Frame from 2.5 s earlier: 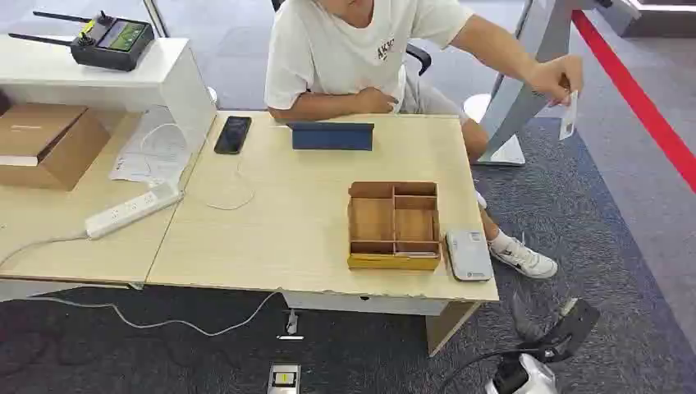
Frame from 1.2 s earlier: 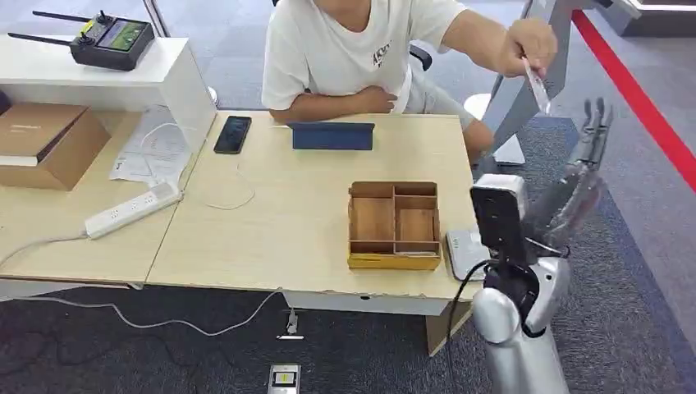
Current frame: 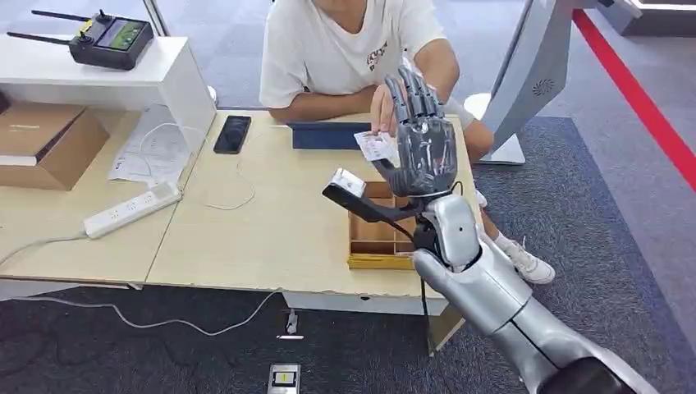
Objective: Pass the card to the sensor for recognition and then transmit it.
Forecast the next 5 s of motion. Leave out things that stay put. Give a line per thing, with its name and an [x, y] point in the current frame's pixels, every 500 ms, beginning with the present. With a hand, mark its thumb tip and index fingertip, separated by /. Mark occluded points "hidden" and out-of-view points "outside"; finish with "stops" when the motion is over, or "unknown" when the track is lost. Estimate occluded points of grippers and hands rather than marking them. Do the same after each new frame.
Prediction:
white ID card: [376, 145] [380, 131] [385, 139] [408, 178] [441, 210] [467, 234] [475, 250] [473, 258] stops
robot hand: [373, 158]/[389, 78] [383, 111]/[397, 67] [386, 114]/[398, 71] [406, 152]/[412, 114] [441, 183]/[449, 149] [475, 203]/[489, 173] [489, 221]/[503, 194] [480, 236]/[492, 211] [473, 243]/[483, 218] stops
human hand on the right: [375, 131]/[384, 132] [373, 113]/[383, 119] [449, 141]/[456, 148] [456, 151]/[462, 158] [451, 156]/[458, 160] [448, 158]/[455, 162] stops

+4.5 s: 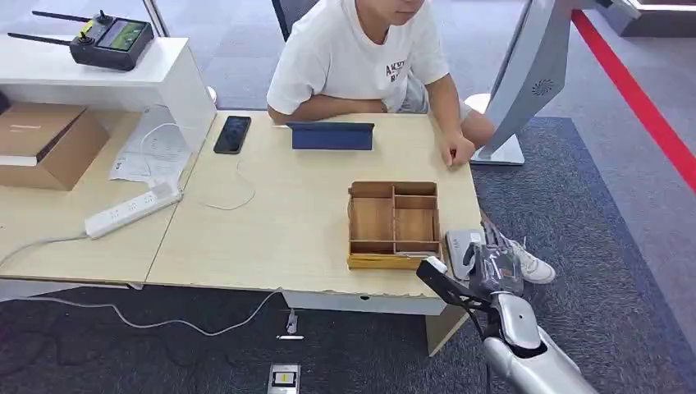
white ID card: [471, 261] [471, 261] [476, 246] [487, 157] [451, 102] hidden hidden hidden [439, 145] stops
robot hand: [473, 244]/[483, 221] [473, 245]/[483, 222] [493, 220]/[508, 195] [503, 124]/[521, 85] [446, 74]/[461, 30] [398, 101]/[412, 58] [388, 154]/[402, 101] [388, 214]/[401, 149] [387, 273]/[400, 197] [398, 272]/[407, 205] [403, 276]/[401, 214]
human hand on the right: [447, 162]/[454, 167] [447, 163]/[454, 168] [448, 162]/[455, 165] [459, 123]/[475, 128] [426, 105]/[441, 107] [416, 90]/[426, 96] [426, 109]/[435, 115] [442, 137]/[451, 141] [457, 165]/[467, 168] stops

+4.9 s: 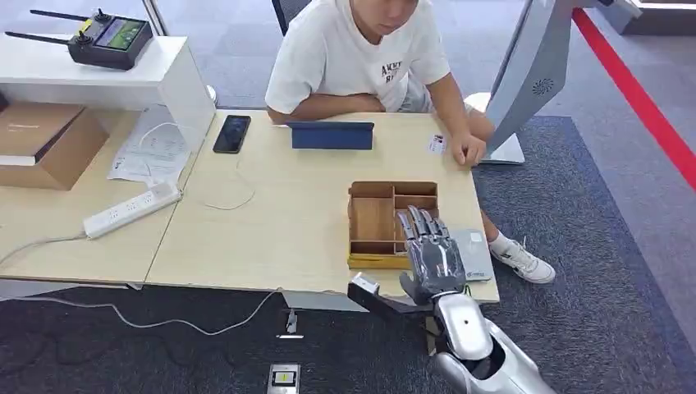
robot hand: [402, 275]/[400, 213] [405, 276]/[403, 217] [411, 276]/[413, 218] [417, 276]/[422, 219] [423, 275]/[432, 220] [421, 264]/[434, 206] [419, 263]/[431, 205] [417, 270]/[424, 215] [418, 266]/[424, 227] [420, 262]/[424, 239] [423, 247]/[426, 232]
human hand on the right: [459, 161]/[468, 164] [459, 161]/[468, 164] [459, 161]/[468, 164] [459, 161]/[468, 164] [459, 161]/[468, 164] [459, 161]/[468, 164] [459, 161]/[468, 164] [459, 161]/[468, 164] [460, 162]/[468, 165] [460, 162]/[469, 165] [442, 160]/[452, 166]

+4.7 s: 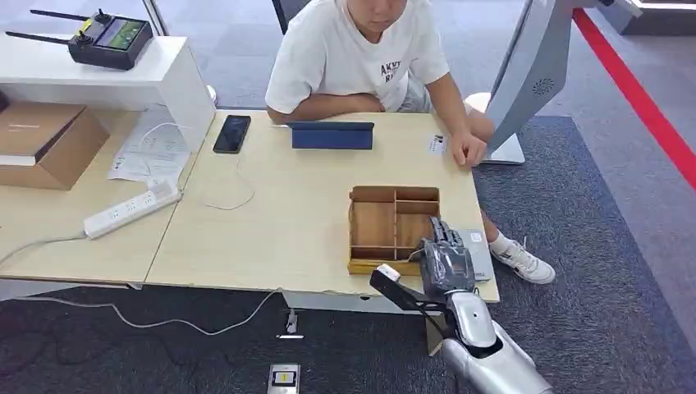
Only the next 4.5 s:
tan printed card: [420, 254] [420, 245] [423, 219] [423, 169] [397, 133] [386, 126] hidden [433, 141] stops
robot hand: [422, 258]/[424, 239] [423, 239]/[427, 227] [427, 205]/[433, 196] [427, 150]/[435, 141] [396, 112]/[403, 102] [380, 114]/[385, 103] [375, 128]/[374, 88] [378, 162]/[394, 86] [439, 205]/[483, 167] [511, 229]/[548, 232]
human hand on the left: [382, 103]/[383, 110] [382, 103]/[383, 110] [382, 103]/[383, 110] [382, 103]/[383, 110] [383, 103]/[384, 110] [382, 103]/[383, 110] [382, 103]/[383, 110] [384, 103]/[384, 110] [351, 92]/[353, 99] [298, 77]/[303, 84]
human hand on the right: [460, 162]/[469, 165] [431, 158]/[442, 166] [411, 164]/[423, 176] [406, 172]/[418, 186] [398, 135]/[407, 147] [391, 114]/[403, 123] [417, 119]/[431, 127] [433, 127]/[447, 134] [432, 117]/[457, 124] [423, 110]/[459, 114]

